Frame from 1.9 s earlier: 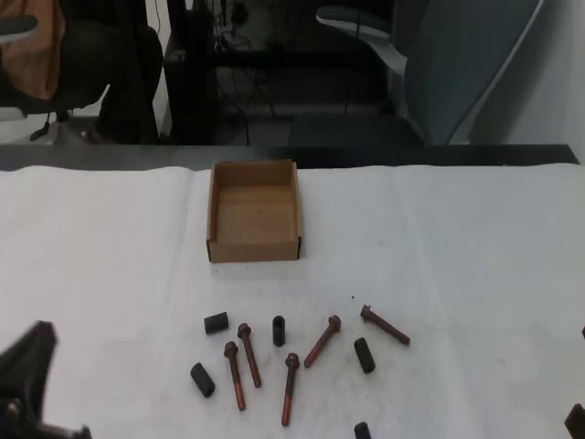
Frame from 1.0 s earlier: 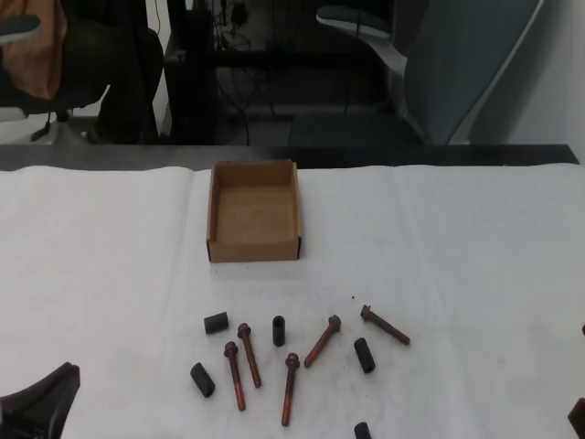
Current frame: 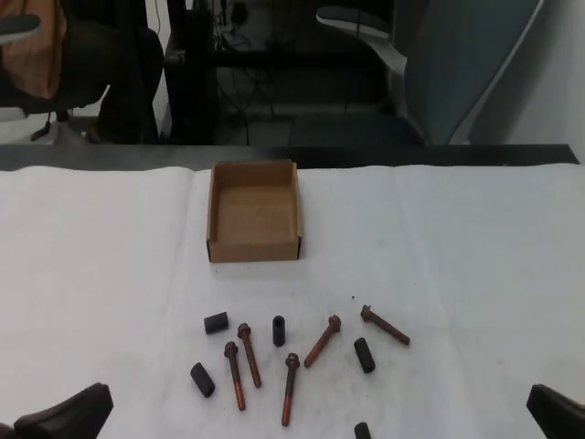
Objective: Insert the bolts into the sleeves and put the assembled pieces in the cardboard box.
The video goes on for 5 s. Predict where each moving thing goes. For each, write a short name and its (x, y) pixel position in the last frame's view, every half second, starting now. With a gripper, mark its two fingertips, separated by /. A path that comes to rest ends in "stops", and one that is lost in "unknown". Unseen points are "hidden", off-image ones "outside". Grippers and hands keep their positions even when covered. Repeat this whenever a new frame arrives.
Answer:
rusty bolt: (235, 375) (235, 375) (235, 375) (235, 375) (235, 375) (235, 375) (235, 375) (236, 376) (235, 340) (219, 232) (221, 203)
black sleeve: (365, 355) (365, 355) (365, 355) (365, 355) (365, 355) (365, 355) (369, 355) (371, 355) (371, 356) (342, 313) (297, 338)
black sleeve: (203, 380) (203, 380) (203, 380) (203, 380) hidden (191, 387) stops
left gripper: (99, 384)/(108, 389) (95, 359)/(113, 366) (149, 381)/(167, 389) (203, 366)/(239, 368) (205, 373)/(244, 374) (201, 362)/(242, 362) (205, 363)/(240, 362) (218, 361)/(242, 360) (226, 313)/(242, 313) (203, 189)/(223, 195) (201, 153)/(223, 163)
right gripper: (529, 402)/(536, 388) (492, 404)/(516, 394) (452, 364)/(455, 306) (430, 321)/(420, 270) (399, 358)/(393, 312) (376, 367)/(378, 333) (365, 355)/(379, 340) (360, 351)/(379, 343) (358, 328)/(375, 317) (340, 304)/(355, 283) (278, 342)/(293, 312)

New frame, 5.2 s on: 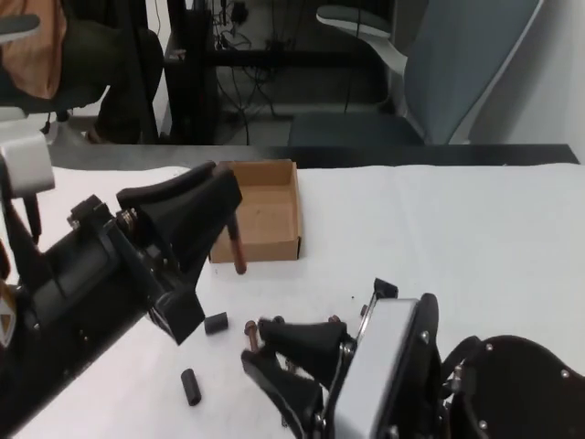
rusty bolt: (231, 218) (240, 218) (241, 217) (245, 228) (251, 257) (278, 274) (306, 227) hidden (280, 218) (279, 220) (278, 224)
black sleeve: (268, 355) (286, 327) (267, 291) (256, 263) (252, 257) (276, 263) (304, 220) hidden (281, 221) (280, 223) (280, 226)
black sleeve: (191, 387) (191, 387) (191, 387) (191, 387) (191, 387) (191, 387) hidden (191, 387) (191, 387) (186, 391) (179, 398)
left gripper: (212, 166)/(232, 177) (221, 160)/(240, 174) (222, 158)/(241, 172) (225, 170)/(245, 185) (231, 192)/(262, 225) (193, 174)/(217, 202) (157, 293)/(189, 298) (156, 362)/(203, 369) (164, 339)/(212, 348) (165, 351)/(207, 355) (164, 380)/(194, 381)
right gripper: (245, 359)/(261, 327) (262, 319)/(282, 293) (243, 284)/(264, 257) (234, 261)/(257, 233) (234, 254)/(258, 228) (259, 256)/(282, 235) (292, 214)/(312, 198) (277, 187)/(295, 177) (268, 207)/(284, 200) (270, 209)/(287, 202) (264, 189)/(285, 183)

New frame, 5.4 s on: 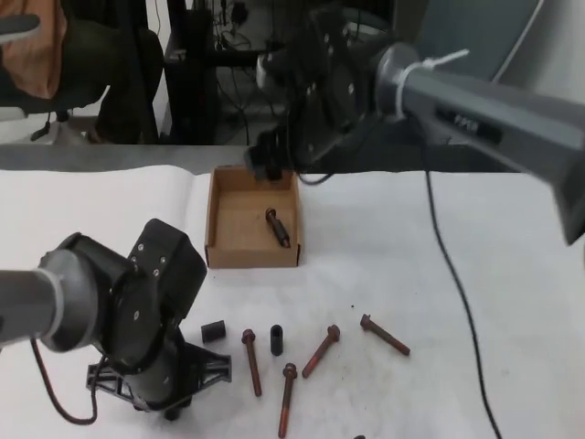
rusty bolt: (385, 335) (385, 335) (383, 346) (374, 320) (312, 156) (266, 229) (238, 253) (238, 264) (238, 274) (231, 244) (221, 189)
black sleeve: (173, 404) hidden hidden hidden (237, 308) (239, 320) (238, 302) (238, 289) (237, 277) (231, 235) (221, 181)
left gripper: (163, 403)/(185, 402) (265, 234)/(286, 238) (272, 222)/(288, 230) (268, 230)/(287, 241) (233, 290)/(251, 308) (235, 299)/(253, 320) (232, 280)/(253, 301) (229, 269)/(250, 289) (226, 258)/(248, 278) (219, 216)/(245, 230) (233, 170)/(252, 179)
right gripper: (260, 174)/(282, 167) (330, 258)/(356, 230) (359, 348)/(374, 327) (350, 319)/(363, 304) (298, 151)/(312, 133) (248, 210)/(265, 188) (218, 229)/(239, 205) (222, 240)/(253, 213) (225, 251)/(268, 222) (286, 319)/(335, 282) (368, 425)/(402, 390)

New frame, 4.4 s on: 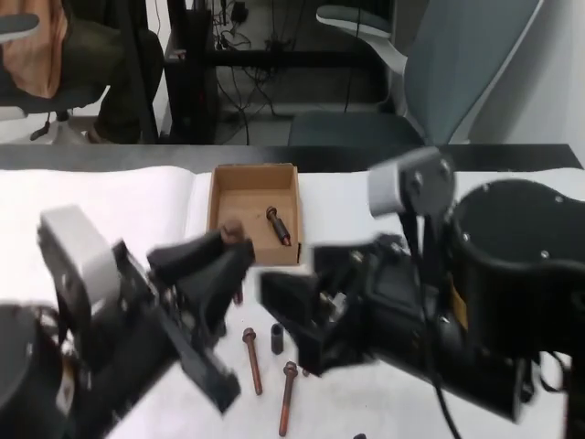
rusty bolt: (235, 262) (221, 189) hidden (257, 194) (279, 210) (279, 210) (279, 210) (279, 210) (279, 210) hidden hidden
rusty bolt: (253, 360) (253, 360) (253, 360) (253, 360) (253, 360) (253, 360) (253, 360) (253, 360) (270, 328) (327, 193) (317, 195)
black sleeve: (234, 253) (221, 181) hidden (258, 190) (282, 209) (282, 209) (282, 209) (282, 209) (282, 209) hidden hidden
black sleeve: (360, 437) hidden (361, 437) (366, 435) (365, 424) (363, 364) (379, 299) (388, 290) (442, 318) (452, 350) (414, 352)
left gripper: (222, 235)/(250, 250) (222, 164)/(242, 174) (261, 182)/(276, 189) (240, 167)/(261, 174) (213, 191)/(261, 200) (190, 295)/(256, 300) (200, 331)/(253, 338) (217, 348)/(258, 348) (266, 314)/(283, 317) (314, 174)/(337, 178) (299, 170)/(325, 180)
right gripper: (261, 287)/(314, 254) (365, 421)/(400, 378) (377, 437)/(403, 427) (367, 437)/(386, 434) (366, 431)/(385, 424) (365, 391)/(384, 372) (378, 332)/(396, 311) (388, 323)/(406, 299) (443, 365)/(460, 329) (442, 395)/(467, 363) (404, 389)/(425, 361)

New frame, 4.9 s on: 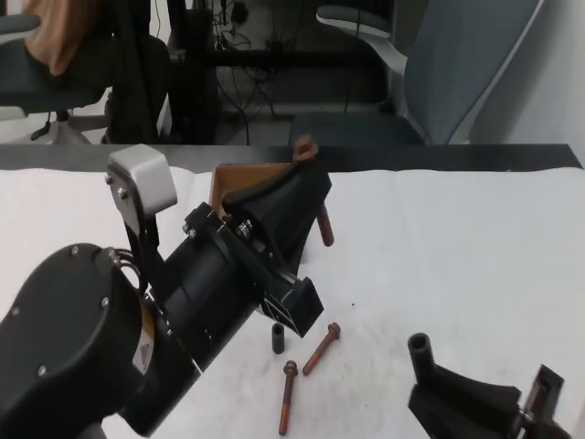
rusty bolt: (316, 190) (321, 215) (317, 215) (310, 197) (320, 213) (330, 235) (339, 256) (362, 258) (376, 230) (314, 153) (266, 154)
black sleeve: (422, 361) (378, 316) (349, 290) (345, 292) (344, 294) (342, 294) (341, 294) (360, 271) (374, 222) (312, 147) (264, 149)
left gripper: (298, 166)/(324, 176) (303, 189)/(329, 199) (298, 188)/(325, 199) (292, 169)/(318, 181) (302, 183)/(328, 196) (311, 205)/(337, 219) (319, 228)/(346, 242) (279, 225)/(312, 246) (212, 219)/(251, 252) (183, 270)/(212, 319) (204, 312)/(216, 351)
right gripper: (412, 399)/(434, 370) (369, 350)/(390, 324) (340, 323)/(362, 298) (335, 327)/(358, 301) (335, 330)/(357, 303) (333, 332)/(355, 306) (332, 335)/(353, 309) (349, 308)/(371, 285) (363, 249)/(385, 231) (308, 172)/(327, 156) (262, 170)/(279, 157)

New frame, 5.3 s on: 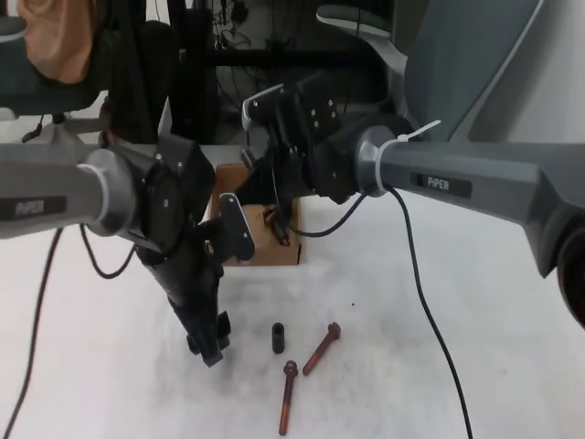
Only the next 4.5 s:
rusty bolt: (256, 172) (256, 218) stops
rusty bolt: (322, 349) (322, 349) (322, 349) (324, 352) (335, 366) (338, 378) (338, 378) (337, 380) hidden (335, 300)
black sleeve: (253, 166) (254, 212) stops
short black sleeve: hidden hidden hidden hidden (168, 211) (133, 178) (101, 192) (92, 189) (105, 202) (139, 246)
left gripper: (218, 316)/(220, 345) (214, 306)/(215, 328) (188, 223)/(195, 243) (159, 108)/(176, 120) (167, 202)/(180, 219) (131, 169)/(149, 189) (96, 180)/(120, 203) (86, 177)/(112, 201) (99, 189)/(124, 216) (134, 234)/(156, 257)
right gripper: (251, 183)/(268, 172) (263, 221)/(290, 225) (310, 249)/(359, 254) (330, 334)/(383, 337) (341, 343)/(368, 346) (336, 366)/(381, 375) (343, 368)/(374, 382) (336, 367)/(377, 393) (330, 338)/(352, 354) (317, 304)/(336, 310)

